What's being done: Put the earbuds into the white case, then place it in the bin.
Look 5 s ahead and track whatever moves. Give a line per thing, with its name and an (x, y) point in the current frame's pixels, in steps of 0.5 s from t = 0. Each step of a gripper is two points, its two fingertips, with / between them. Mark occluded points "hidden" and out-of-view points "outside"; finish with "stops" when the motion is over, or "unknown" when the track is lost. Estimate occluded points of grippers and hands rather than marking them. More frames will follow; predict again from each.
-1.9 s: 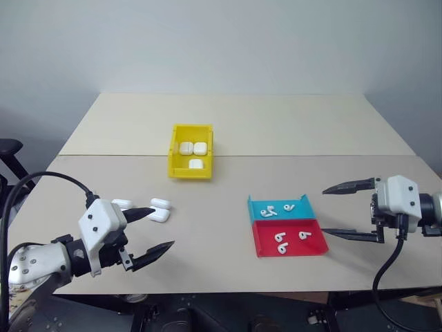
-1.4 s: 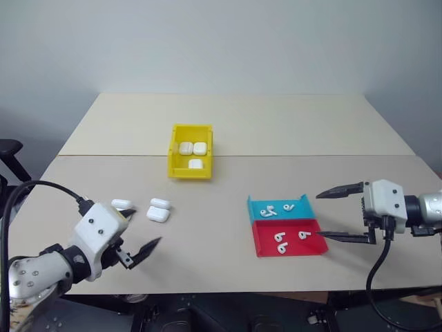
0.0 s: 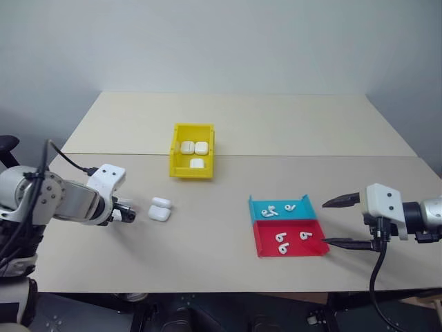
white earbud charging case: (120, 210) (123, 209) (125, 207) (126, 196) (153, 191) (192, 196) (207, 207) (207, 211) stops
left gripper: (111, 214)/(133, 218) (114, 213)/(135, 217) (115, 210)/(136, 214) (116, 198)/(137, 204) (144, 190)/(165, 201) (183, 190)/(206, 209) (200, 197)/(222, 220) (200, 202)/(222, 223) stops
right gripper: (322, 206)/(320, 240) (326, 205)/(324, 238) (327, 206)/(325, 240) (327, 201)/(324, 234) (320, 202)/(322, 235) (300, 225)/(311, 254) (284, 237)/(301, 261) (279, 236)/(294, 257) (276, 237)/(290, 255) (277, 239)/(289, 255) (278, 240)/(289, 254)

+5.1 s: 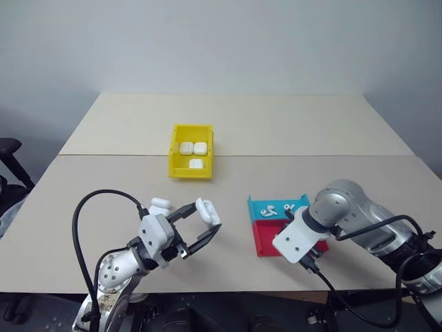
white earbud charging case: (208, 212) (207, 212) (207, 212) (211, 212) (226, 206) (231, 201) (233, 201) (234, 202) (235, 203) (209, 212) (211, 217)
white earbud: hidden hidden hidden (278, 239) (268, 181) (252, 168) (243, 181) (237, 187) (238, 195) (211, 203) (212, 208)
left gripper: (200, 203)/(222, 224) (199, 204)/(220, 224) (199, 204)/(220, 224) (203, 203)/(225, 224) (218, 195)/(243, 223) (223, 188)/(248, 221) (224, 188)/(250, 221) (225, 189)/(251, 221) (227, 191)/(251, 222) (204, 199)/(222, 226) (206, 205)/(223, 231)
right gripper: (278, 241)/(289, 254) (280, 243)/(286, 252) (280, 244)/(285, 251) (275, 235)/(279, 245) (263, 176)/(264, 188) (245, 162)/(245, 176) (237, 174)/(237, 189) (232, 180)/(232, 195) (233, 187)/(235, 211) (274, 183)/(277, 198) (279, 189)/(284, 202)

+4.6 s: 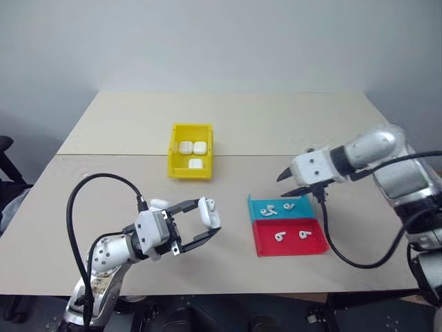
white earbud charging case: (209, 213) (211, 218) (213, 222) (211, 221) (211, 221) (212, 221) (213, 219) (222, 208) (236, 196) (247, 190) (247, 193)
white earbud: (211, 205) (212, 209) (214, 214) (213, 213) (212, 213) (213, 213) (215, 210) (223, 199) (238, 188) (248, 183) (249, 185)
white earbud: (289, 207) (289, 207) (289, 207) (289, 207) (289, 207) (288, 207) (282, 202) (277, 179) (277, 164) (264, 185) (254, 196)
left gripper: (204, 201)/(222, 228) (206, 205)/(223, 231) (207, 210)/(225, 235) (206, 209)/(224, 234) (205, 209)/(223, 234) (207, 209)/(224, 234) (208, 207)/(226, 232) (215, 197)/(236, 223) (229, 185)/(251, 213) (239, 181)/(261, 210) (240, 183)/(261, 213)
right gripper: (276, 181)/(280, 196) (279, 191)/(285, 203) (282, 201)/(290, 211) (282, 201)/(290, 211) (283, 202)/(289, 211) (283, 203)/(288, 210) (278, 198)/(283, 206) (275, 174)/(277, 186) (275, 157)/(272, 172) (262, 179)/(259, 194) (253, 190)/(249, 203)

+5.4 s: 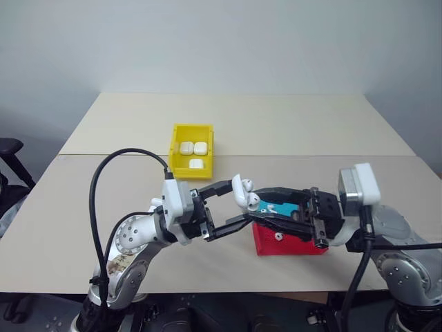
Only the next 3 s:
white earbud charging case: (246, 193) (247, 194) (249, 200) (257, 202) (256, 201) (213, 113) hidden
white earbud: (253, 199) (253, 201) (254, 206) (261, 210) hidden hidden hidden
left gripper: (238, 184)/(258, 214) (240, 185)/(260, 214) (243, 190)/(260, 217) (251, 190)/(269, 218) (250, 186)/(266, 214) (199, 112)/(224, 121) (186, 124)/(215, 127)
right gripper: (251, 192)/(247, 214) (258, 192)/(254, 212) (260, 181)/(260, 184) (232, 200)/(233, 204) (251, 182)/(252, 185) (272, 160)/(272, 163) (274, 168)/(274, 171)

